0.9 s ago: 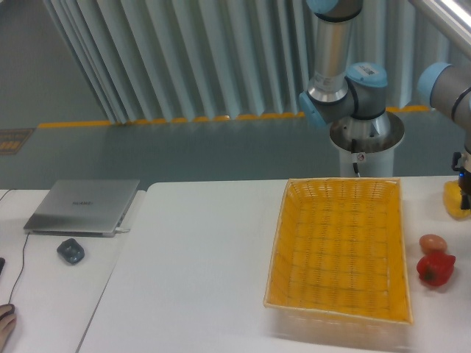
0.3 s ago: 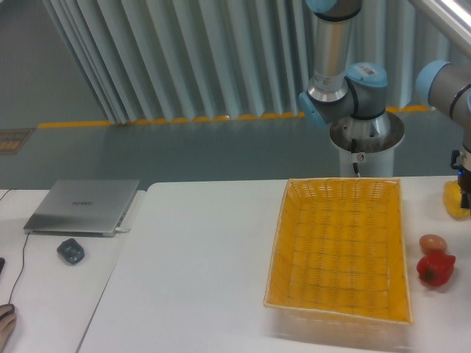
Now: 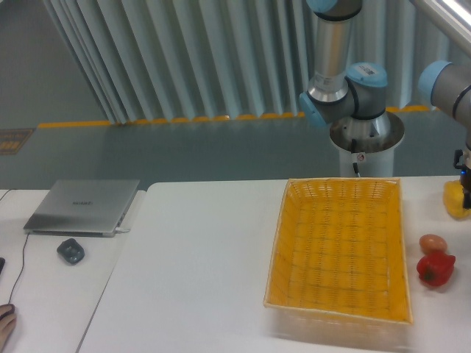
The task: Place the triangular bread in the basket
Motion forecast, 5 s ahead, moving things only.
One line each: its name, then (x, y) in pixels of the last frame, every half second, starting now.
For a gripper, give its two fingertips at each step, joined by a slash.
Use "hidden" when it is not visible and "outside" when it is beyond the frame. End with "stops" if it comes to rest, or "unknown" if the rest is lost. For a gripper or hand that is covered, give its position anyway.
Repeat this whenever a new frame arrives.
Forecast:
gripper: outside outside outside outside outside outside outside outside outside (423, 212)/(423, 212) (352, 234)/(352, 234)

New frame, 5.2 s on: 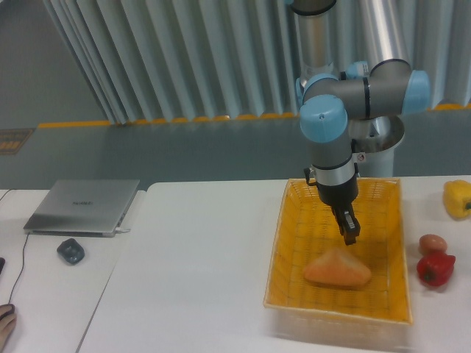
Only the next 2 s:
gripper: (351, 238)/(350, 235) (362, 248)/(347, 222) (407, 239)/(389, 211) (449, 236)/(433, 205) outside/(456, 194)

